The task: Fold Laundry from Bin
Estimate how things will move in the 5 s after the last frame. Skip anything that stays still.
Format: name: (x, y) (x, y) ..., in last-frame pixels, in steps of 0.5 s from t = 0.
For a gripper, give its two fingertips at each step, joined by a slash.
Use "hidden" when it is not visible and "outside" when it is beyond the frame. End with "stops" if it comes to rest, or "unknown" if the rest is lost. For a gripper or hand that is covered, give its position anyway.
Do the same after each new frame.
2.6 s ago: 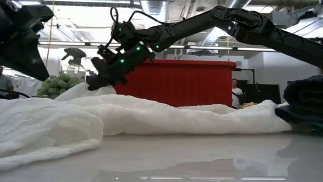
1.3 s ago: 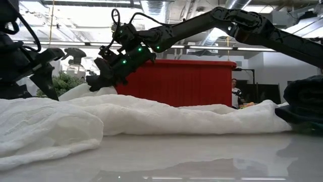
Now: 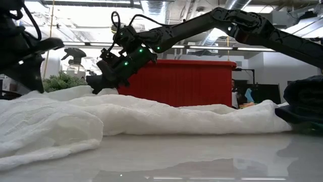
white cloth: (114, 120) (111, 118) (113, 118) (114, 118) (114, 118) (115, 118) (115, 118) (119, 118) (122, 119) stops
robot's left gripper: (40, 93)/(40, 93) (38, 81)/(38, 81) (44, 88)/(45, 88) (56, 68)/(62, 69) (75, 76)/(81, 77) (95, 70)/(101, 70) (99, 75)/(104, 74) (98, 77)/(104, 75) (100, 74)/(105, 73) (119, 74)/(122, 72) (100, 94)/(103, 92)
robot's right gripper: (94, 93)/(94, 93) (102, 92)/(103, 92) (101, 89)/(101, 89) (106, 88)/(106, 88) (115, 84)/(116, 85) (156, 70)/(155, 75) (197, 109)/(197, 110) (210, 123)/(210, 123) (249, 118)/(249, 118) (179, 56)/(182, 59) (135, 79)/(139, 81)

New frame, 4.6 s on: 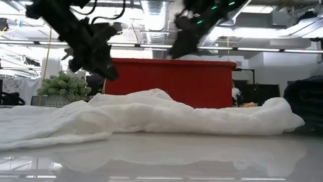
white cloth: (123, 119) (123, 119) (123, 119) (123, 119) (119, 118) (116, 121) stops
robot's left gripper: (115, 79)/(119, 77) (96, 95)/(100, 93) (77, 107)/(80, 105) (73, 110)/(77, 108) (72, 131)/(77, 128) (31, 118)/(37, 116) (56, 85)/(62, 81) (76, 90)/(81, 87) (73, 99)/(78, 96) (77, 98)/(82, 94) (77, 99)/(82, 95)
robot's right gripper: (168, 57)/(171, 61) (131, 85)/(135, 87) (126, 105)/(129, 105) (119, 95)/(119, 95) (108, 81)/(108, 81) (103, 78)/(104, 79) (105, 78)/(110, 79) (117, 89)/(122, 89) (124, 103)/(130, 102) (133, 100)/(138, 100) (129, 106)/(135, 107)

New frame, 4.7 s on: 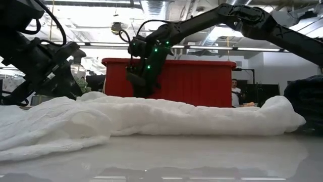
robot's left gripper: (77, 99)/(82, 95) (77, 99)/(82, 95) (77, 99)/(82, 95) (77, 99)/(81, 95) (76, 100)/(81, 96) (59, 109)/(63, 105) (81, 63)/(82, 62) (95, 70)/(100, 65) (94, 77)/(98, 75) (99, 83)/(107, 80) (91, 89)/(101, 88)
robot's right gripper: (133, 105)/(138, 105) (132, 110)/(138, 112) (135, 114)/(135, 114) (124, 91)/(125, 92) (98, 63)/(98, 63) (91, 78)/(92, 80) (124, 85)/(127, 89) (163, 71)/(163, 74) (193, 54)/(193, 57) (215, 61)/(215, 64) (213, 58)/(212, 61)

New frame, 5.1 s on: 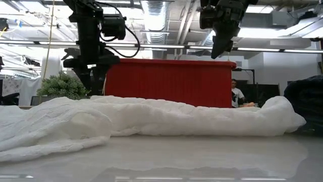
robot's left gripper: (90, 90)/(100, 90) (92, 103)/(99, 104) (96, 100)/(97, 100) (89, 89)/(89, 89) (68, 84)/(68, 84) (67, 81)/(67, 81) (54, 76)/(54, 76) (63, 76)/(67, 78) (95, 69)/(106, 68) (98, 91)/(98, 91) (76, 96)/(76, 96)
robot's right gripper: (213, 58)/(212, 61) (212, 57)/(212, 60) (209, 60)/(210, 63) (186, 78)/(187, 79) (177, 92)/(177, 92) (176, 113)/(176, 113) (185, 122)/(186, 121) stops

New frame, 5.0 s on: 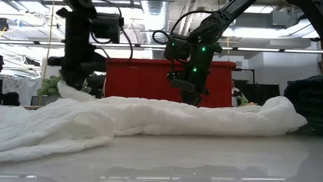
white cloth: (118, 121) (123, 120) (128, 119) (129, 118) (128, 118) (123, 118) stops
robot's left gripper: (76, 96)/(76, 96) (79, 102)/(79, 102) (99, 87)/(99, 87) (97, 77)/(97, 77) (45, 120)/(45, 120) (24, 124)/(24, 124) (20, 91)/(20, 91) (24, 89)/(24, 89) (21, 87)/(21, 87) (25, 86)/(25, 86) (25, 86)/(25, 86)
robot's right gripper: (184, 122)/(185, 122) (201, 124)/(202, 124) (205, 115)/(206, 115) (201, 114)/(201, 113) (180, 91)/(181, 91) (129, 65)/(133, 67) (96, 68)/(103, 71) (82, 89)/(90, 90) (95, 80)/(101, 82) (84, 89)/(89, 90) (87, 94)/(93, 94)

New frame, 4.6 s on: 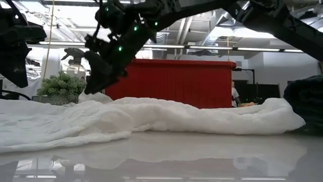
robot's left gripper: (25, 86)/(25, 86) (26, 86)/(26, 86) (26, 86)/(26, 86) (26, 86)/(26, 86) (29, 85)/(29, 85) (40, 80)/(40, 80) (70, 72)/(70, 72) (86, 88)/(86, 88) (78, 102)/(78, 102) (80, 81)/(80, 81) (89, 89)/(89, 89)
robot's right gripper: (85, 94)/(91, 94) (86, 97)/(92, 97) (89, 102)/(95, 102) (89, 115)/(93, 114) (90, 94)/(90, 94) (69, 87)/(69, 87) (66, 87)/(67, 87) (69, 90)/(69, 90) (73, 95)/(73, 95) (76, 96)/(76, 96) (76, 96)/(76, 96)

